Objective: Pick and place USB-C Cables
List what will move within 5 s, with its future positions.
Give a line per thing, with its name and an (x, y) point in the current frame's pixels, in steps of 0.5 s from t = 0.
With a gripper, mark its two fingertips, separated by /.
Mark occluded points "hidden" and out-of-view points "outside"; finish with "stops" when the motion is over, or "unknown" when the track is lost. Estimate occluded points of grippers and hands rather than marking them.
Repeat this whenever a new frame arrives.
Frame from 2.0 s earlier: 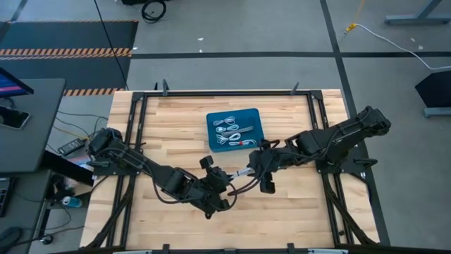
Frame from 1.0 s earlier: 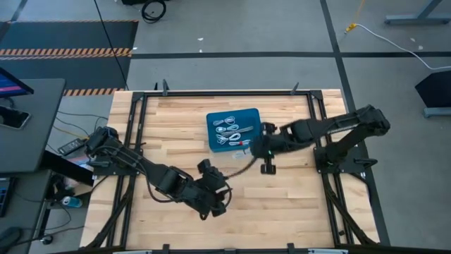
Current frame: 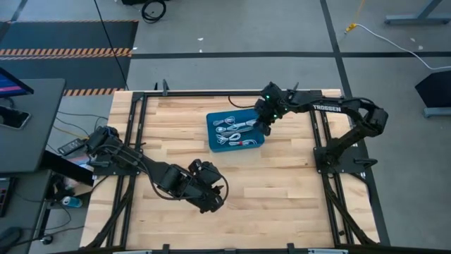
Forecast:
coiled white USB-C cable: (246, 124) (243, 123) (241, 124) (238, 125) (236, 126) (238, 129) (239, 129) (238, 129) (238, 128) (239, 131) (238, 138)
teal plastic tray: (235, 130) (235, 130) (234, 130) (233, 130) (232, 131) (232, 131) (232, 131) (232, 131) (232, 131) (232, 133) (229, 139)
robot's right gripper: (253, 126)/(253, 125) (250, 124)/(250, 124) (244, 131)/(244, 131) (242, 124)/(242, 124) (244, 126)/(245, 126) (245, 128)/(245, 126) (241, 124)/(241, 121) (232, 103)/(232, 103) (233, 109)/(233, 109) (236, 111)/(236, 111) (236, 123)/(236, 123)

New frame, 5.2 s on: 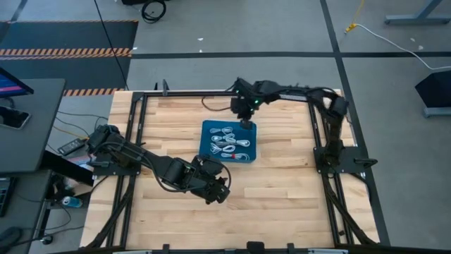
coiled white USB-C cable: (237, 142) (237, 142) (237, 142) (237, 142) (237, 142) (237, 142) (237, 148) (237, 150) (236, 153) stops
teal plastic tray: (228, 141) (228, 141) (228, 141) (228, 141) (228, 141) (228, 141) (227, 149) (227, 150) stops
robot's left gripper: (222, 172)/(227, 179) (193, 157)/(198, 163) (170, 150)/(170, 151) (160, 153)/(160, 153) (163, 156)/(163, 156) (164, 154)/(164, 154) (163, 151)/(163, 151) (163, 150)/(163, 150) (163, 149)/(163, 150) (163, 152)/(163, 152) (166, 145)/(167, 145)
robot's right gripper: (238, 119)/(238, 119) (254, 103)/(254, 103) (242, 99)/(242, 99) (222, 107)/(222, 107) (222, 106)/(222, 106) (222, 116)/(222, 116) (217, 128)/(217, 128) (215, 132)/(215, 132) (218, 119)/(218, 119) (227, 114)/(227, 114) (236, 120)/(236, 119)

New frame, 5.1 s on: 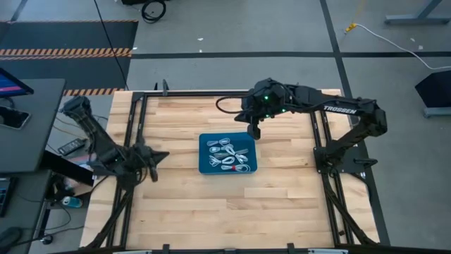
robot's left gripper: (169, 151)/(169, 152) (165, 151)/(165, 151) (162, 161)/(162, 162) (170, 153)/(170, 154) (173, 148)/(173, 149) (173, 149)/(173, 150) (173, 149)/(173, 150) (174, 150)/(174, 151) (174, 150)/(174, 151) stops
robot's right gripper: (235, 121)/(235, 120) (232, 118)/(232, 118) (228, 115)/(228, 115) (222, 117)/(222, 117) (237, 123)/(237, 123) (232, 134)/(232, 134) (227, 126)/(227, 126) (245, 115)/(245, 115) (273, 132)/(273, 132) (280, 138)/(280, 138) (280, 141)/(280, 141)

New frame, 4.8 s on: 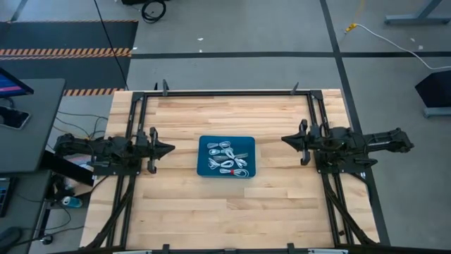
robot's right gripper: (281, 138)/(281, 138) (280, 141)/(280, 141) (279, 142)/(279, 142) (279, 147)/(278, 146) (278, 153)/(278, 152) (278, 142)/(278, 141) (259, 132)/(259, 132) (229, 116)/(229, 115) (215, 116)/(215, 116) (212, 128)/(212, 128) (213, 135)/(213, 135)

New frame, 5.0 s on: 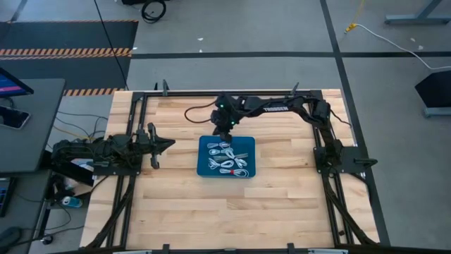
robot's right gripper: (213, 135)/(213, 135) (214, 141)/(213, 141) (207, 129)/(207, 128) (245, 133)/(245, 133) (276, 143)/(275, 142) (279, 148)/(279, 148) stops

